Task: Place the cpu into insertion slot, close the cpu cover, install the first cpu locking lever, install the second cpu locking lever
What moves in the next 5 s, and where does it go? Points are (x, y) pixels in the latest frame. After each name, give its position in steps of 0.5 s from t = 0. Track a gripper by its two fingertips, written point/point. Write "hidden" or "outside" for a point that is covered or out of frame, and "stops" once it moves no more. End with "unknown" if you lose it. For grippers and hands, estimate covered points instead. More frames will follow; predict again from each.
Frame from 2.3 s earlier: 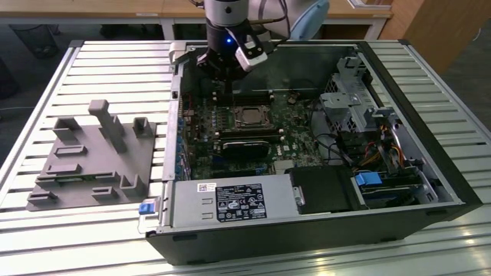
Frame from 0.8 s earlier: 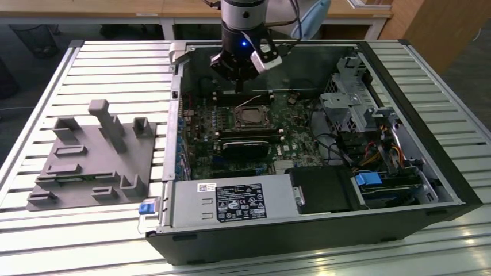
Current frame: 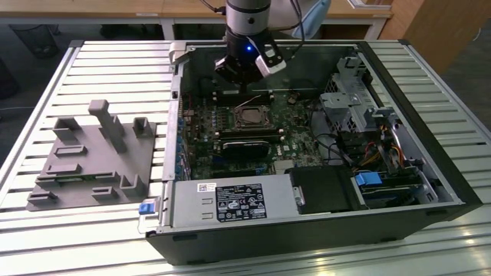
gripper: (243, 99)/(243, 99) (246, 100)/(246, 100) (248, 101)/(247, 101) (248, 101)/(247, 101) (248, 102)/(248, 102) (248, 102)/(248, 102) (249, 102)/(248, 102) (250, 101)/(250, 101) stops

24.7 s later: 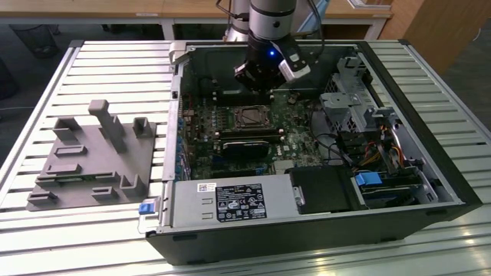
gripper: (260, 106)/(260, 106) (261, 110)/(261, 110) (262, 114)/(262, 114) (263, 117)/(262, 117) (262, 119)/(262, 119) (262, 120)/(262, 120) (262, 121)/(262, 121) (262, 124)/(262, 124) (260, 126)/(259, 126) (252, 127)/(251, 127) (249, 128)/(249, 128)

